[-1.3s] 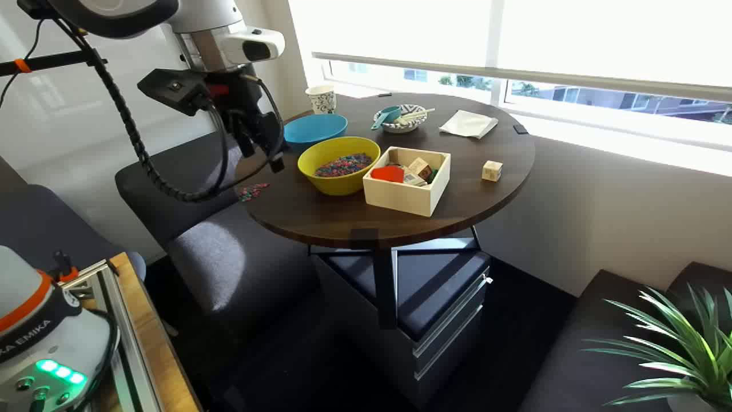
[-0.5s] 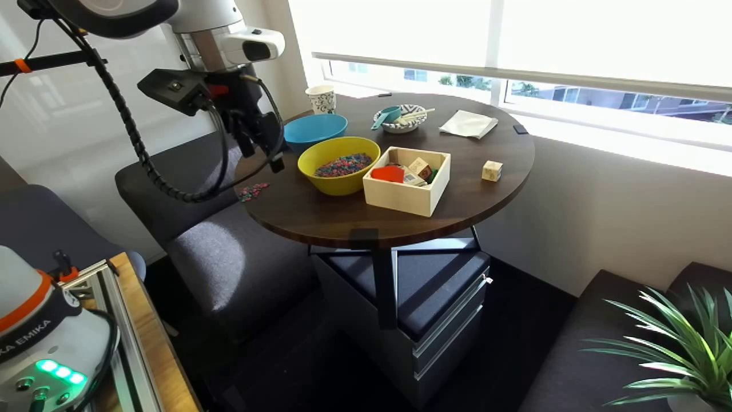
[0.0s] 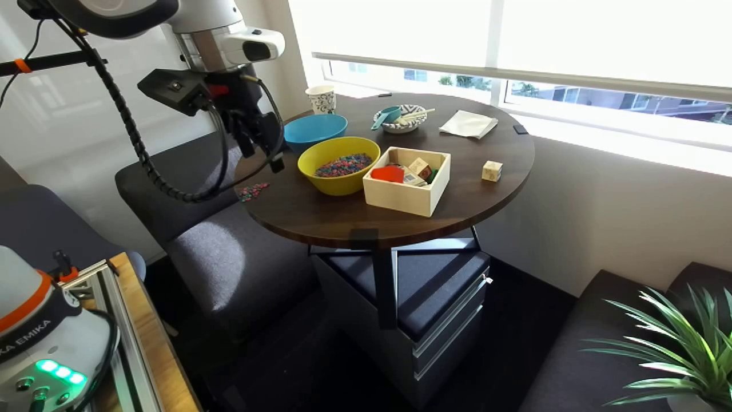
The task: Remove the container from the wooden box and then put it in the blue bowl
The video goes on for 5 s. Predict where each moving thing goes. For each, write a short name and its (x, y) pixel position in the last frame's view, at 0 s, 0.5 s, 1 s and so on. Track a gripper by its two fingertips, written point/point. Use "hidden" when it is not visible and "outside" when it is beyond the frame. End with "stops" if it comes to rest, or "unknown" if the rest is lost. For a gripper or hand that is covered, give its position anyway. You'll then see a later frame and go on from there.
gripper: (278, 171)/(251, 157) (278, 171)/(251, 157) (278, 171)/(251, 157) (279, 169)/(252, 156) (310, 143)/(290, 128) (332, 136)/(314, 119) (332, 106)/(313, 94) (332, 103)/(312, 93) (372, 123)/(358, 111) (366, 168)/(370, 154) (363, 170)/(369, 156)

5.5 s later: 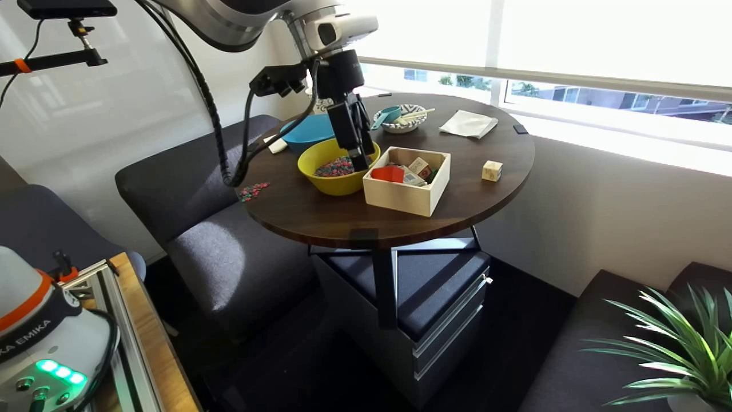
gripper: (363, 170)/(369, 156) (363, 170)/(369, 156) (362, 170)/(368, 155) (357, 173)/(358, 152) (376, 163)/(372, 141) (384, 172)/(383, 148) (388, 180)/(388, 154) (386, 183)/(388, 156) (388, 174)/(390, 148) (396, 173)/(399, 146) (402, 183)/(411, 163)

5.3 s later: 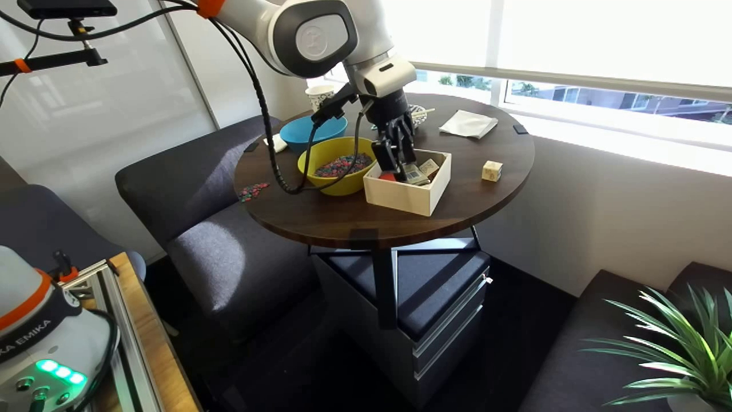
clear spice jar: (412, 174) (409, 172) (408, 173) (408, 173) (409, 173) (414, 171) (416, 157) (391, 121) (342, 110) (317, 104) (295, 98)
wooden letter block: (429, 169) (429, 169) (429, 169) (429, 169) (430, 169) (435, 165) (436, 166) (416, 185) stops
gripper: (401, 181)/(410, 163) (401, 171)/(406, 164) (388, 178)/(406, 158) (387, 174)/(415, 154) (398, 179)/(424, 166) (404, 178)/(421, 172) (408, 159)/(426, 152) (381, 121)/(395, 113) (330, 110)/(341, 104) (312, 107)/(321, 100) (293, 101)/(298, 93)

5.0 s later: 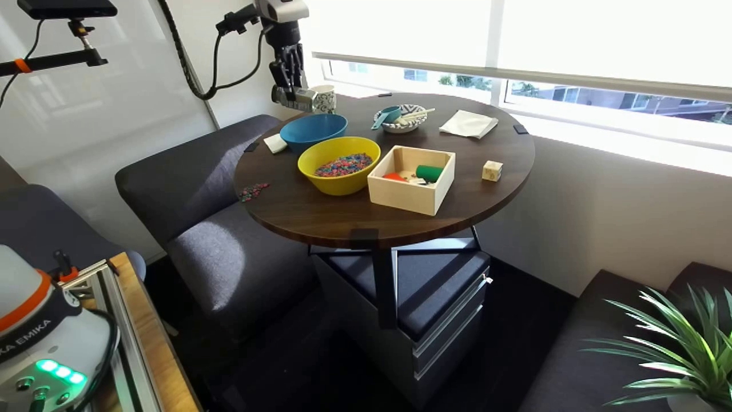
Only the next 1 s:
clear spice jar: (295, 98) (310, 123) (317, 137)
gripper: (293, 101)/(298, 93) (311, 127)/(317, 119) (306, 127)/(316, 116)

